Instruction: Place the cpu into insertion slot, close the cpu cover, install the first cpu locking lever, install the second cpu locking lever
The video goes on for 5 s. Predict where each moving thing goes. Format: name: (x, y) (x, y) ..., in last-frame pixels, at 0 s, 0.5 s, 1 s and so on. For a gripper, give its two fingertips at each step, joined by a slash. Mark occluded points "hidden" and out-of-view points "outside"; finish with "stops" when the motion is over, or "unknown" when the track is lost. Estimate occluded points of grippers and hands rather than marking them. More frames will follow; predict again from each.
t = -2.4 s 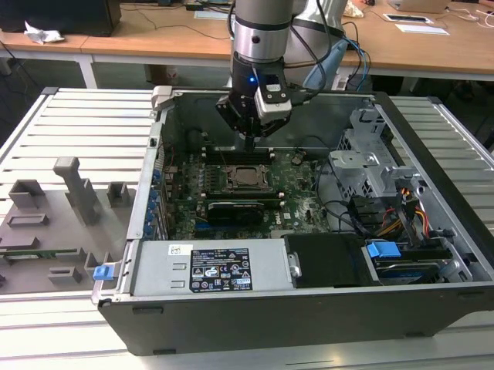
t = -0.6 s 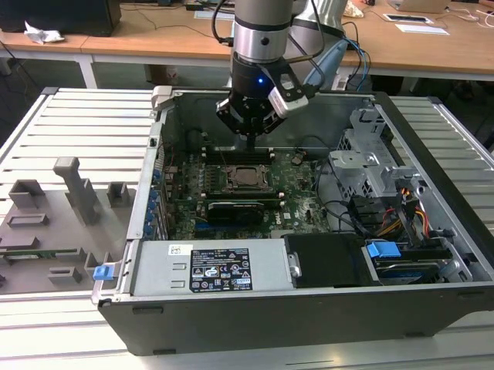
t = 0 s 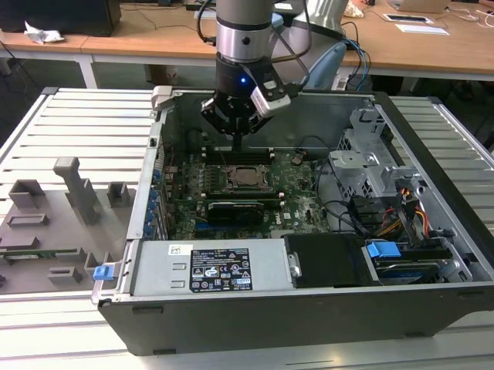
metal cpu locking lever: (223, 157) (223, 157) (223, 157) (223, 157) (223, 157) (223, 157) (224, 157) (226, 156) (228, 156) (236, 158) (243, 160)
gripper: (239, 151)/(239, 151) (231, 152)/(230, 152) (227, 152)/(226, 152) (221, 153)/(221, 153) (213, 153)/(213, 153) (211, 150)/(210, 150) (212, 148)/(212, 148) (217, 148)/(217, 148) (224, 148)/(224, 148) (226, 148)/(226, 148) (230, 149)/(230, 149)

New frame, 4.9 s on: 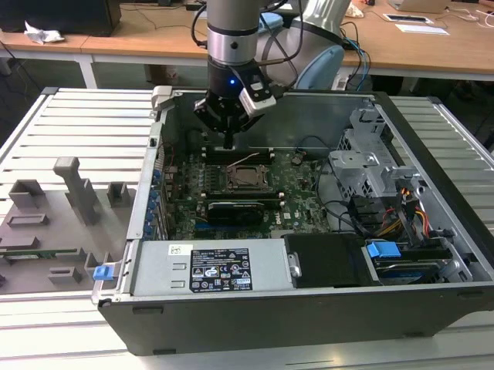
gripper: (229, 149)/(229, 149) (235, 151)/(235, 151) (236, 152)/(235, 152) (237, 153)/(236, 153) (239, 154)/(239, 154) (242, 156)/(242, 156) (242, 157)/(242, 157) (243, 158)/(242, 158) (244, 157)/(244, 157) (247, 157)/(247, 157) (249, 157)/(248, 157)

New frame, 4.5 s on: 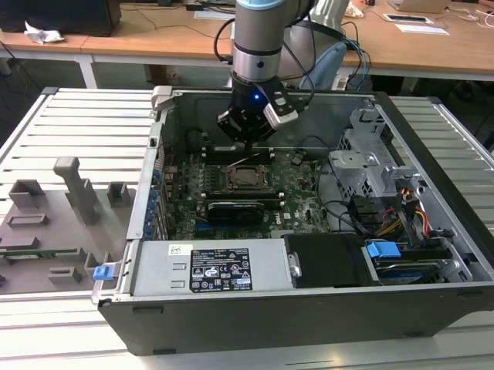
gripper: (247, 157)/(247, 157) (249, 157)/(248, 157) (250, 158)/(250, 158) (251, 159)/(251, 159) (252, 160)/(252, 160) (253, 162)/(253, 162) stops

